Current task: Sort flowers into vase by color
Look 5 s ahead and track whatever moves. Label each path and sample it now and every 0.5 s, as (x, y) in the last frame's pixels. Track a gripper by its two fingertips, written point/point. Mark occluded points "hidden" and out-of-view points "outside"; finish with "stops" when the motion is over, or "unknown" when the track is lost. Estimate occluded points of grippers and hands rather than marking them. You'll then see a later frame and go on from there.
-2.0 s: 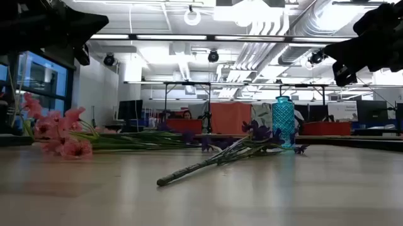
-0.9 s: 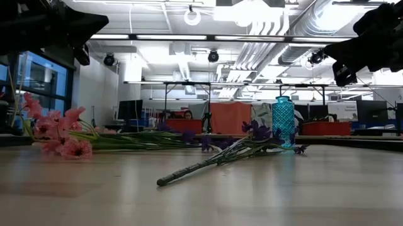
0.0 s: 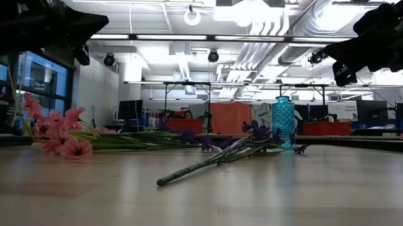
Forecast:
purple flower bunch: (242, 148) (242, 148) (242, 148) (242, 148) (242, 148) (242, 148) (242, 148) (242, 147) (242, 143) (242, 138) (250, 117)
robot's right gripper: (326, 51)/(326, 51) (326, 51)/(326, 51) (326, 51)/(326, 51) (324, 50)/(324, 50) outside outside (210, 40)/(218, 52) (205, 119)/(246, 133) (212, 141)/(248, 150) (242, 157)/(264, 159) (249, 73)/(250, 73)

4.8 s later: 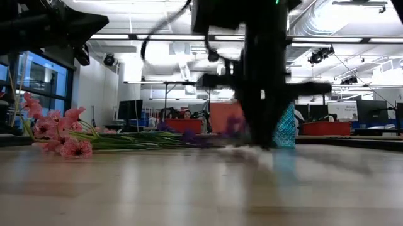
purple flower bunch: (242, 135) (261, 91) (280, 48) (289, 32) (286, 35) (283, 44) (283, 56) (283, 62) stops
robot's left gripper: (110, 21)/(110, 21) (110, 21)/(110, 21) (110, 21)/(110, 21) (110, 21)/(110, 21) (110, 21)/(110, 21) (110, 21)/(110, 21) (110, 21)/(110, 21) (110, 21)/(110, 21) (110, 21)/(110, 21) outside (127, 48)/(129, 35)
robot's right gripper: (260, 132)/(262, 132) (252, 46)/(253, 46) (275, 24)/(275, 24) (285, 35)/(285, 35) (278, 51)/(278, 51) (278, 57)/(279, 58) (285, 57)/(293, 65) (318, 47)/(322, 62) (337, 21)/(335, 49) outside/(287, 29) (262, 2)/(267, 36)

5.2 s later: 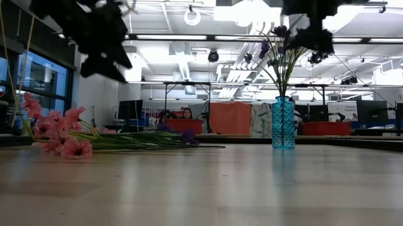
purple flower bunch: (162, 136) (162, 136) (173, 95) (183, 53) (198, 20) (236, 20) (260, 23) (264, 29) (265, 34) (266, 39) (271, 44)
robot's left gripper: (125, 83)/(132, 71) (141, 126)/(153, 120) (135, 143)/(147, 142) (151, 132)/(152, 132) (198, 16)/(198, 16) (239, 9)/(239, 9) (271, 20)/(271, 20) (273, 42)/(273, 42) (272, 48)/(273, 48) (273, 52)/(274, 51) (277, 56)/(278, 56)
robot's right gripper: (287, 19)/(292, 50) (321, 58)/(324, 74) (314, 57)/(320, 73) (306, 49)/(314, 68) outside outside outside outside outside outside outside

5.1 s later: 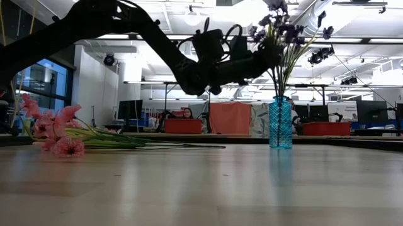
purple flower bunch: (290, 59) (292, 58) (300, 55) stops
purple flower bunch: (272, 45) (272, 49) (280, 54) (278, 55) stops
robot's left gripper: (279, 57)/(280, 57) (280, 61)/(282, 59) (286, 65)/(292, 57) (281, 64)/(285, 54) (252, 73)/(254, 66) (201, 76)/(204, 65) (171, 63)/(173, 47) (135, 68)/(141, 56) (137, 72)/(139, 63) stops

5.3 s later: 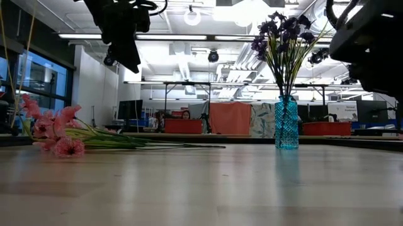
purple flower bunch: hidden (341, 159) (343, 157) (343, 157) (366, 119) (335, 40) (232, 31) (213, 18) (208, 11) (205, 8) (203, 6)
flower bunch with dark green stem: hidden (370, 173) (362, 170) (362, 170) (358, 169) stops
robot's left gripper: (137, 73)/(139, 65) (137, 74)/(140, 66) (138, 73)/(142, 65) (144, 67)/(149, 56) outside outside outside outside outside outside outside
robot's right gripper: outside (352, 140)/(388, 157) (375, 118)/(376, 123) (397, 165)/(379, 155) (350, 115)/(350, 115) outside outside outside outside outside outside

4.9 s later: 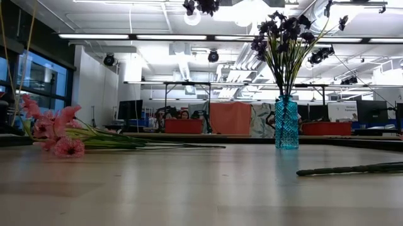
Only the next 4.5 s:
purple flower bunch: (203, 6) (201, 7) (200, 7) (200, 8) (193, 9) hidden hidden hidden hidden (206, 6)
robot's left gripper: outside outside outside outside outside outside (167, 8)/(167, 8) outside outside outside

